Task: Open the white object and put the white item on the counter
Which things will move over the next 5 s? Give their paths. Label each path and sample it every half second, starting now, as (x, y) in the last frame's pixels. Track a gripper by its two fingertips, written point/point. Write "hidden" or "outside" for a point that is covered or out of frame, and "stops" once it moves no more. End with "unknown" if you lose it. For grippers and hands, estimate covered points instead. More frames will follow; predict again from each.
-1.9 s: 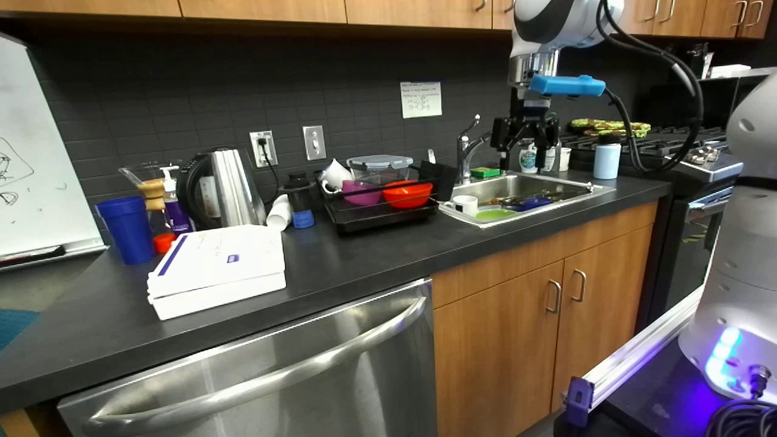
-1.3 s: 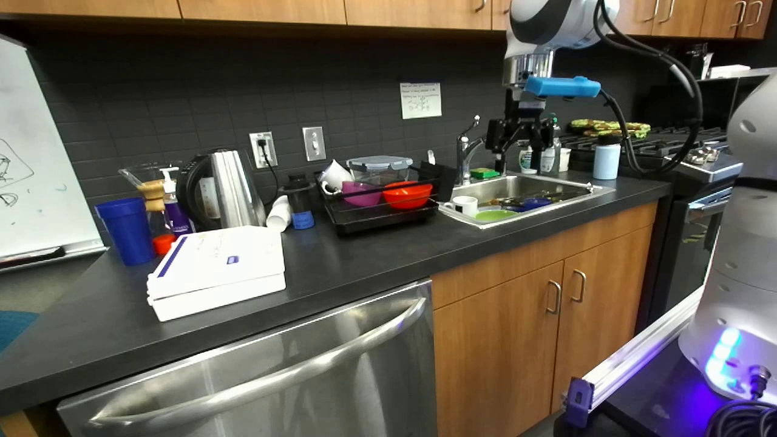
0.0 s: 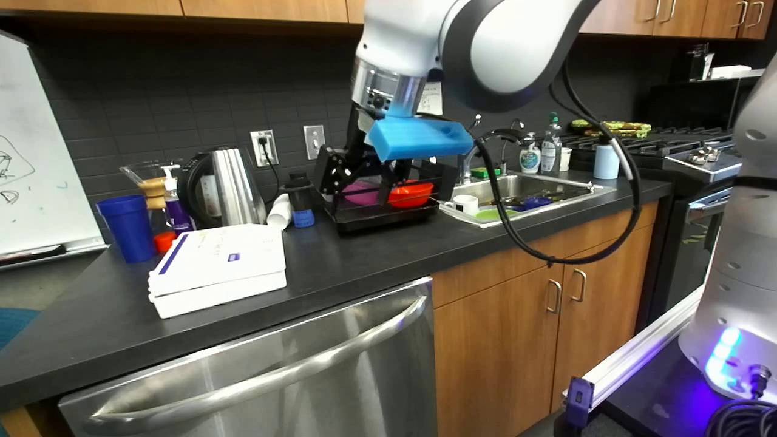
gripper: (379, 205)/(332, 214) (331, 180)/(281, 186) (314, 186)/(267, 197) (285, 218)/(237, 232) (273, 214)/(225, 229) (305, 201)/(265, 214) (318, 208)/(277, 222) (307, 211)/(262, 221) (299, 224)/(253, 232) (298, 235)/(253, 243) (296, 224)/(252, 230)

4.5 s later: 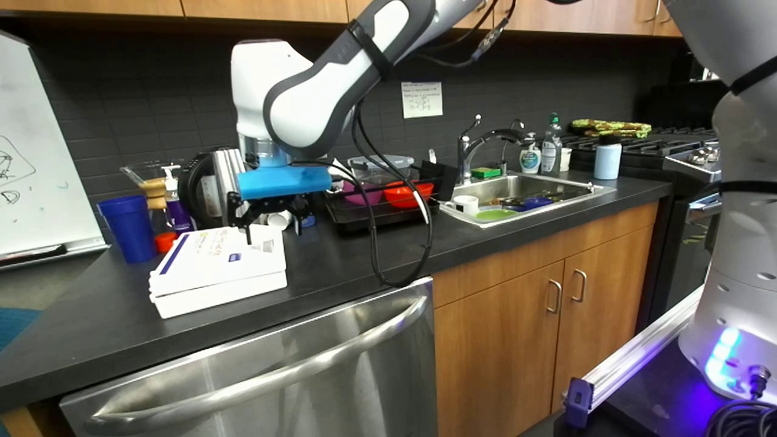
white first aid kit lid: (220, 257) (220, 257) (220, 257) (220, 257) (221, 257) (224, 256) (227, 256) (228, 257) (225, 252) (218, 241) (211, 231)
gripper: (297, 234)/(252, 242) (296, 224)/(253, 230) (307, 224)/(266, 231) (310, 231)/(270, 239) (310, 237)/(271, 245) (296, 243)/(278, 247) (293, 244)/(279, 246) (290, 244)/(280, 246) (281, 247)/(271, 248) (269, 243)/(258, 244) (276, 230)/(265, 231)

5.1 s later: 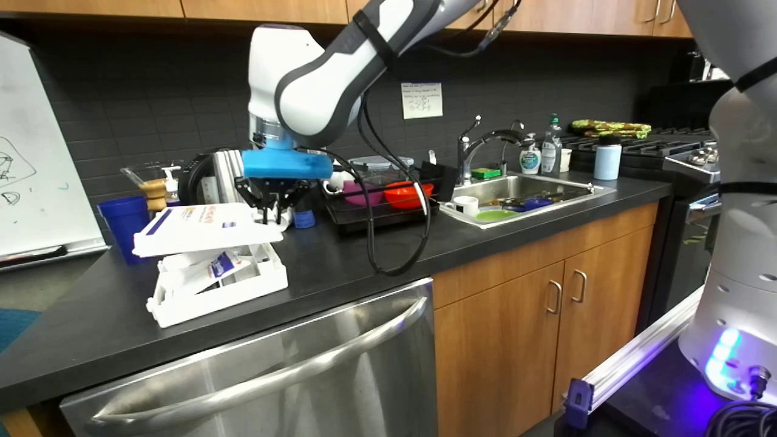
white first aid kit lid: (209, 228) (239, 207) (285, 192) (325, 190) (342, 196) (349, 206) (354, 225) stops
gripper: (276, 222)/(266, 223) (295, 200)/(285, 201) (339, 184)/(330, 185) (371, 185)/(363, 185) (388, 187)/(380, 188) (391, 190)/(383, 191) (397, 196)/(383, 199) (409, 196)/(378, 202) (410, 193)/(376, 200) (417, 180)/(385, 190) (417, 193)/(385, 202)

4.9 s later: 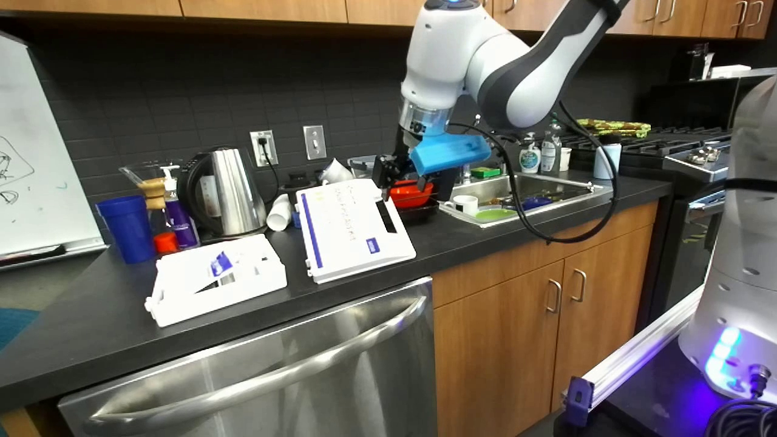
gripper: (417, 191)/(385, 200) (413, 195)/(375, 202) (411, 195)/(372, 201) (398, 200)/(357, 210) (372, 204)/(330, 216) (340, 215)/(297, 234) (310, 222)/(263, 244) (273, 237)/(219, 267) (252, 247)/(195, 282) (226, 213)/(164, 239) (239, 233)/(184, 259)

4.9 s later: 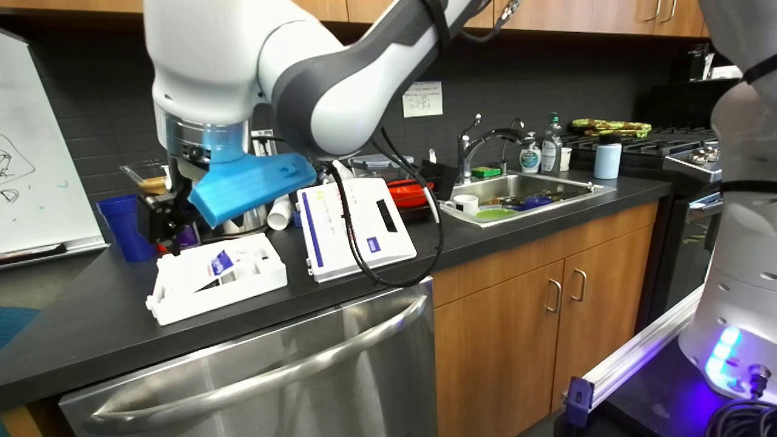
gripper: (234, 225)/(178, 251) (233, 226)/(176, 252) (243, 222)/(190, 246) (252, 236)/(203, 261) (251, 242)/(203, 265) (255, 241)/(208, 264) (257, 250)/(211, 274) (251, 247)/(204, 269) (257, 249)/(211, 270) (257, 253)/(215, 272) (246, 258)/(225, 268)

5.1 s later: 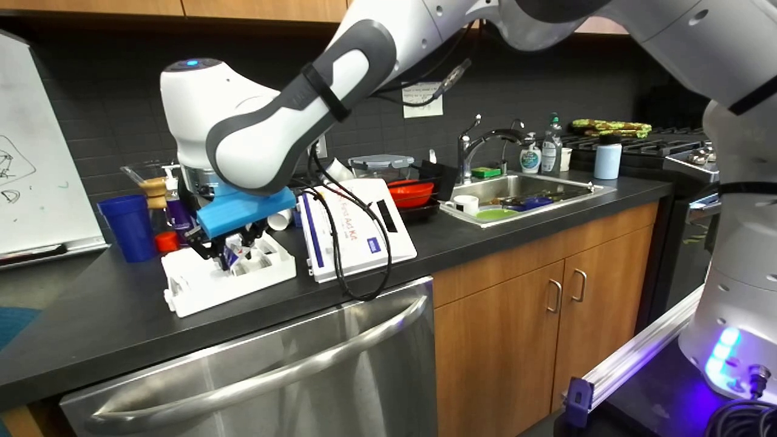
white packet with blue label: (211, 269) (219, 267) (218, 265) (203, 264) (188, 263) (185, 232) (228, 173) (326, 156) (384, 162) (432, 171) (436, 187)
gripper: (247, 257)/(226, 267) (244, 258)/(238, 261) (246, 256)/(244, 257) (226, 251)/(225, 251) (207, 251)/(205, 251) (201, 223)/(199, 223) (246, 164)/(244, 164) (339, 148)/(337, 149) (401, 140)/(400, 140) (448, 168)/(446, 168) (450, 180)/(448, 180)

